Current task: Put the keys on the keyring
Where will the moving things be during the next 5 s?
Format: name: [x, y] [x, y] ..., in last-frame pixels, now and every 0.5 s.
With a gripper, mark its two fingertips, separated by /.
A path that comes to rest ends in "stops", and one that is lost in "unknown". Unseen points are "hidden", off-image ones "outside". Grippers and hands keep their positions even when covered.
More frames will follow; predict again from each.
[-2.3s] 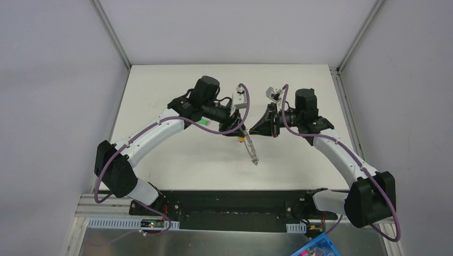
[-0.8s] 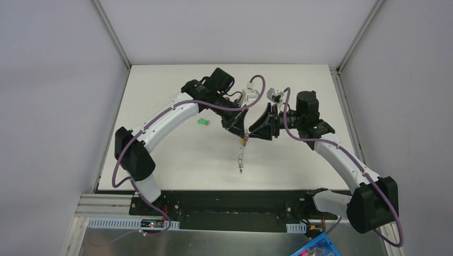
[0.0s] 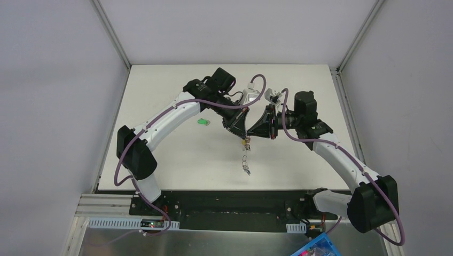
large metal keyring: [245, 152] [246, 151] [246, 149] [243, 141] [240, 133] [239, 135] [240, 145] [240, 145] [242, 141] [244, 137] [243, 137]
key with red tag: [248, 144] [246, 141] [245, 136] [246, 128] [248, 120] [249, 125] [250, 140] [245, 138] [247, 135] [250, 131] [250, 129]
key with yellow tag: [245, 141] [243, 142] [240, 139] [242, 131] [244, 124] [245, 127] [247, 137] [243, 137] [244, 133] [245, 129] [245, 128]
key with blue tag: [247, 170] [248, 169] [250, 167] [241, 158] [232, 150] [232, 152] [233, 166] [235, 166] [241, 161] [246, 156] [245, 155]
robot's left gripper: [247, 136]/[247, 137] [247, 136]/[247, 137] [244, 129]/[245, 132] [245, 118]/[247, 122] [248, 116]/[248, 117] [244, 121]/[244, 122] [244, 131]/[245, 132] [244, 132]/[244, 132] [245, 122]/[246, 124] [247, 118]/[247, 119] [245, 121]/[245, 122]
robot's right gripper: [246, 133]/[246, 133] [246, 136]/[246, 135] [245, 131]/[245, 131] [245, 118]/[245, 118] [247, 114]/[247, 114] [248, 119]/[248, 118] [244, 129]/[244, 125] [244, 131]/[244, 131] [245, 122]/[245, 122] stops

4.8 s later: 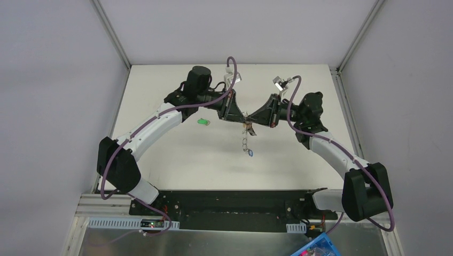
large metal keyring: [245, 134] [240, 142] [238, 148] [241, 146] [241, 141] [239, 136] [237, 135] [237, 134] [237, 134] [239, 141] [242, 147]
key with red tag: [251, 129] [246, 130] [244, 136] [245, 136] [240, 131] [246, 126] [249, 128] [251, 130] [253, 131] [245, 136] [229, 140]
key with yellow tag: [246, 127] [243, 131] [241, 138] [241, 136] [239, 132] [242, 126] [245, 125] [247, 127] [250, 129] [244, 134] [235, 139]
key with blue tag: [250, 153] [236, 159] [234, 168] [241, 170] [240, 165] [234, 158] [226, 154] [224, 151] [221, 149] [234, 161] [252, 167]
robot's left gripper: [247, 119]/[247, 120] [244, 130]/[244, 130] [243, 135]/[243, 135] [243, 135]/[243, 135] [241, 130]/[242, 133] [239, 116]/[241, 121] [242, 112]/[243, 114] [242, 114]/[243, 117] [244, 118]/[244, 118] [243, 125]/[243, 126] [241, 133]/[241, 133]
robot's right gripper: [246, 118]/[246, 118] [246, 125]/[246, 121] [244, 135]/[243, 130] [242, 133]/[242, 132] [242, 126]/[242, 126] [242, 119]/[242, 119] [243, 117]/[243, 117] [244, 116]/[244, 116] [245, 117]/[245, 117] [246, 123]/[245, 120] [243, 132]/[243, 128]

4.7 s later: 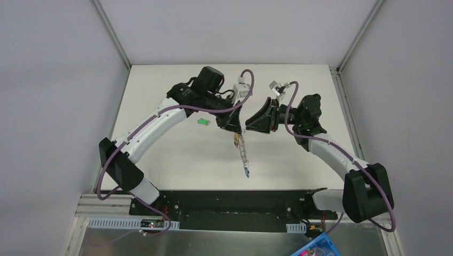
large metal keyring: [242, 148] [241, 146] [240, 151] [235, 141] [238, 137] [242, 135] [247, 134] [248, 137] [246, 144] [244, 146] [243, 140]
key with red tag: [236, 140] [222, 140] [236, 140] [246, 133] [246, 127] [242, 125] [236, 127] [233, 130] [232, 135] [234, 137] [241, 131]
key with yellow tag: [236, 139] [233, 140] [236, 141] [243, 132] [243, 127] [242, 125] [240, 128] [238, 132] [236, 138] [236, 139] [240, 131]
key with blue tag: [247, 172] [258, 162] [242, 174] [226, 159] [230, 155] [240, 153] [255, 150] [259, 152] [256, 159] [251, 164] [242, 161]
robot's left gripper: [242, 130]/[243, 131] [241, 133]/[241, 134] [241, 135]/[241, 135] [240, 124]/[241, 126] [244, 115]/[245, 116] [245, 116]/[246, 117] [245, 117]/[245, 117] [245, 126]/[245, 126] [242, 132]/[242, 133] [242, 133]/[242, 133] [239, 120]/[240, 123]
robot's right gripper: [246, 127]/[245, 123] [242, 135]/[241, 131] [240, 134]/[240, 134] [242, 124]/[242, 124] [245, 118]/[245, 118] [247, 115]/[247, 115] [248, 116]/[248, 116] [248, 122]/[247, 120] [243, 133]/[242, 130] [241, 134]/[241, 134] [245, 119]/[245, 119]

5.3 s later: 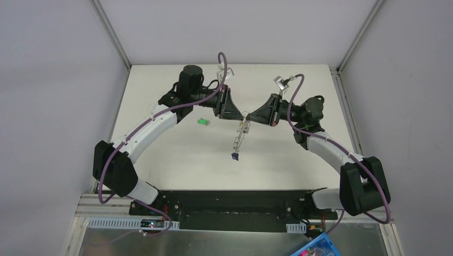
large metal keyring: [241, 134] [242, 133] [244, 132] [246, 133] [247, 140] [246, 147] [245, 147] [243, 141] [242, 137] [244, 139] [234, 145]
key with red tag: [247, 127] [248, 125] [250, 123] [247, 123] [238, 131] [235, 140] [238, 141] [247, 130] [249, 126] [241, 135] [228, 133]
key with yellow tag: [244, 125] [246, 123] [247, 122] [246, 123] [240, 131] [237, 140] [238, 139] [245, 129] [247, 126] [243, 131] [227, 134]
key with blue tag: [235, 156] [237, 154] [240, 152] [245, 152] [250, 159] [251, 166] [249, 167] [241, 159] [234, 155] [239, 160] [241, 164]
robot's left gripper: [243, 114]/[244, 117] [245, 111]/[246, 113] [247, 111]/[248, 113] [249, 114]/[249, 114] [246, 124]/[246, 124] [244, 131]/[244, 131] [244, 131]/[244, 132] [246, 123]/[247, 124] [248, 121]/[249, 122] [247, 121]/[247, 121] [232, 129]/[232, 130]
robot's right gripper: [247, 116]/[247, 116] [249, 112]/[249, 112] [250, 111]/[250, 111] [250, 111]/[250, 111] [250, 118]/[250, 115] [245, 130]/[244, 127] [243, 130]/[243, 130] [247, 119]/[247, 119] [248, 118]/[248, 118] [248, 118]/[248, 118] [247, 112]/[249, 107]

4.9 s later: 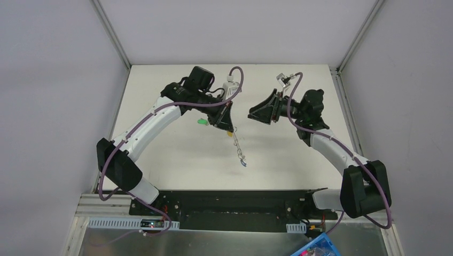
large metal keyring: [237, 144] [213, 150] [202, 155] [200, 157] [198, 159] stops
key with red tag: [231, 132] [207, 143] [198, 145] [195, 149] stops
key with yellow tag: [230, 133] [206, 142] [196, 146] [193, 149] stops
key with blue tag: [243, 163] [220, 168] [210, 172] [209, 175] [208, 178] [205, 178] stops
robot's left gripper: [234, 129]/[235, 129] [210, 135]/[210, 136] [196, 142]/[197, 142] [194, 145]/[194, 146] stops
robot's right gripper: [248, 114]/[249, 110] [226, 111]/[233, 107] [206, 125]/[214, 120] [203, 126]/[208, 121] [208, 121]/[208, 121] [218, 125]/[219, 124] [220, 124]/[224, 120] stops

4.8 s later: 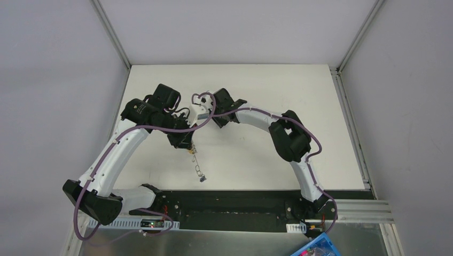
large metal keyring: [196, 160] [196, 160] [196, 160] [195, 161] [199, 156] [207, 148] [217, 143] [223, 141] [225, 142] [227, 142] [229, 142]
key with red tag: [194, 149] [192, 149] [192, 150] [193, 151] [196, 148] [203, 141] [212, 133] [221, 132] stops
key with yellow tag: [190, 151] [190, 151] [190, 152] [190, 152] [194, 147] [202, 140] [211, 134] [219, 131] [220, 133] stops
key with blue tag: [202, 179] [203, 178] [202, 179] [202, 180] [205, 175] [212, 167] [221, 161] [226, 158] [228, 162] stops
robot's left gripper: [192, 146]/[192, 147] [192, 146]/[192, 147] [192, 146]/[192, 147] [192, 146]/[192, 147] [194, 144]/[194, 144] [205, 133]/[205, 134] [216, 125]/[216, 126] [222, 124]/[222, 125] [224, 126]/[224, 126] stops
robot's right gripper: [218, 124]/[222, 119] [220, 123]/[222, 121] [221, 121]/[222, 121] [224, 120]/[224, 120] [236, 120]/[236, 120] [238, 120]/[238, 120] [240, 123]/[240, 123] [237, 127]/[237, 127] [235, 127]/[235, 127] [232, 128]/[232, 128] [231, 126]/[231, 126]

